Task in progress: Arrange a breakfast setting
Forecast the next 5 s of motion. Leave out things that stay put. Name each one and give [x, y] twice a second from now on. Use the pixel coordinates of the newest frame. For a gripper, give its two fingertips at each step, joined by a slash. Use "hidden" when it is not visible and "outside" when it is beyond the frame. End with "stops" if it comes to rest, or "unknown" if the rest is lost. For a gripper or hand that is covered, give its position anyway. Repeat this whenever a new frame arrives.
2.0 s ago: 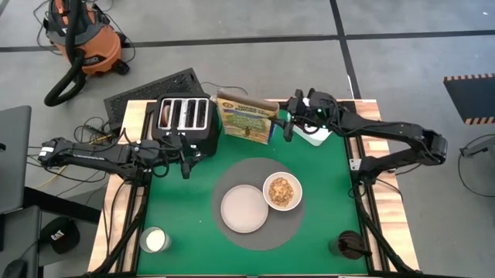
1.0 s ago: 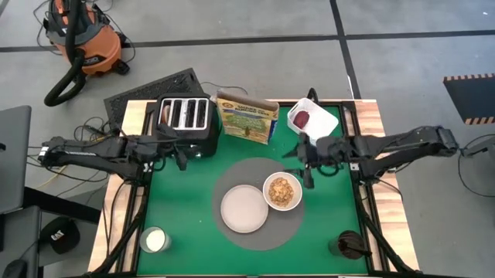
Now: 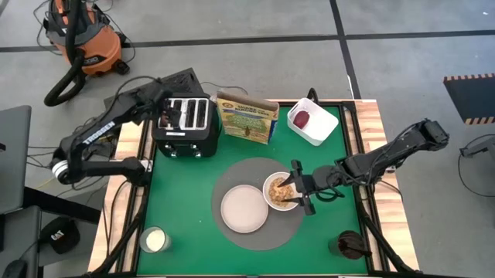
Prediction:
bagel half: [165, 116] [165, 116] [165, 116] [166, 112] [176, 109] [206, 143] [229, 181] [239, 204] [242, 209] stops
robot's left gripper: [155, 108]/[169, 113] [160, 111]/[168, 114] [162, 112]/[167, 114] [165, 110]/[166, 110] [173, 107]/[174, 107] [202, 134]/[202, 134] [228, 173]/[228, 174] [240, 197]/[240, 198] [242, 200]/[242, 201] [242, 193]/[242, 200] [237, 187]/[237, 198]
robot's right gripper: [282, 201]/[278, 188] [281, 201]/[278, 188] [281, 201]/[278, 187] [281, 201]/[278, 188] [281, 201]/[278, 188] [281, 202]/[278, 188] [282, 203]/[279, 190] [282, 203]/[279, 189] [282, 203]/[279, 189] [282, 203]/[279, 189] [282, 189]/[281, 175]

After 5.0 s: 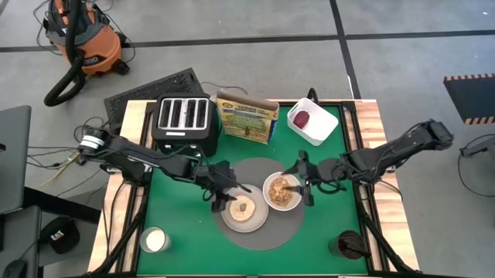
robot's right gripper: [282, 189]/[281, 175] [289, 143]/[296, 133] [296, 123]/[306, 120] [298, 122]/[309, 121] [295, 120]/[306, 120] [296, 122]/[307, 121] [295, 121]/[305, 120] [291, 121]/[301, 118] [298, 120]/[309, 116] [298, 119]/[309, 114] [293, 120]/[309, 113]

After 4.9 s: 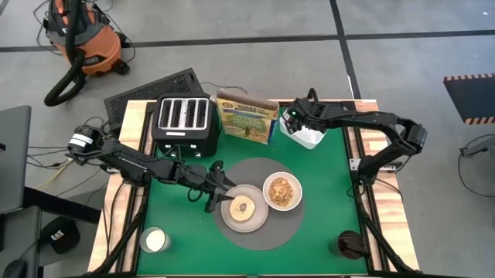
red apple: hidden hidden hidden hidden hidden [295, 122] [279, 145] [259, 159] hidden hidden hidden
robot's right gripper: [294, 120]/[310, 113] [290, 119]/[305, 113] [289, 121]/[304, 114] [292, 120]/[303, 115] [294, 117]/[305, 112] [293, 125]/[303, 117] [278, 150]/[285, 138] [259, 164]/[263, 151] [253, 166]/[257, 153] [253, 171]/[257, 158] [252, 176]/[256, 159]

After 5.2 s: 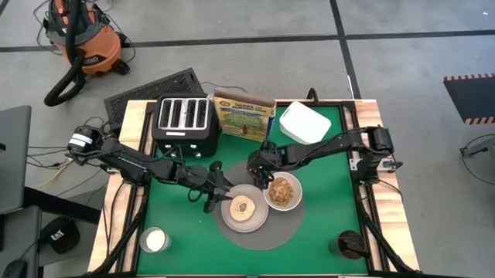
metal spoon: [352, 248] [352, 248] [352, 248] [352, 248] [352, 248] [352, 248] [351, 249] [349, 250] [349, 249] [352, 246] [347, 228]
robot's right gripper: [252, 174]/[256, 158] [270, 178]/[275, 161] [320, 219]/[329, 207] [356, 248]/[373, 242] [357, 263]/[375, 256] [361, 262]/[372, 258] [363, 261]/[368, 260] [364, 258]/[366, 257] [359, 252]/[359, 252] [364, 248]/[365, 248] [378, 234]/[379, 234]

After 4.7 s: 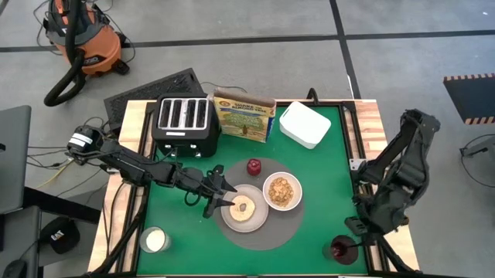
metal spoon: [355, 245] [342, 217] [321, 185] [306, 164] [310, 167] [309, 172] [308, 177] [307, 181] [306, 182] stops
robot's right gripper: [369, 244]/[370, 244] [383, 221]/[384, 221] [343, 188]/[344, 188] [325, 171]/[326, 171] [330, 175]/[331, 175] [332, 188]/[332, 188] [324, 198]/[325, 198] [317, 202]/[318, 202] [313, 205]/[315, 205] [315, 206]/[317, 205] [314, 205]/[320, 203]

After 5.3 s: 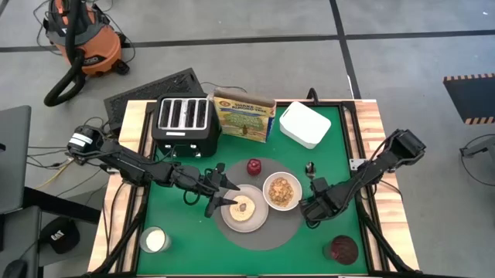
robot's left gripper: [240, 191]/[238, 202] [241, 189]/[239, 200] [231, 171]/[231, 172] [212, 165]/[212, 165] [202, 160]/[202, 160] [198, 161]/[198, 161] stops
robot's right gripper: [315, 202]/[324, 200] [307, 189]/[314, 184] [298, 178]/[298, 178] [304, 168]/[304, 168] [305, 158]/[305, 158] [308, 154]/[308, 154] [311, 161]/[311, 160] [309, 165]/[309, 164] stops

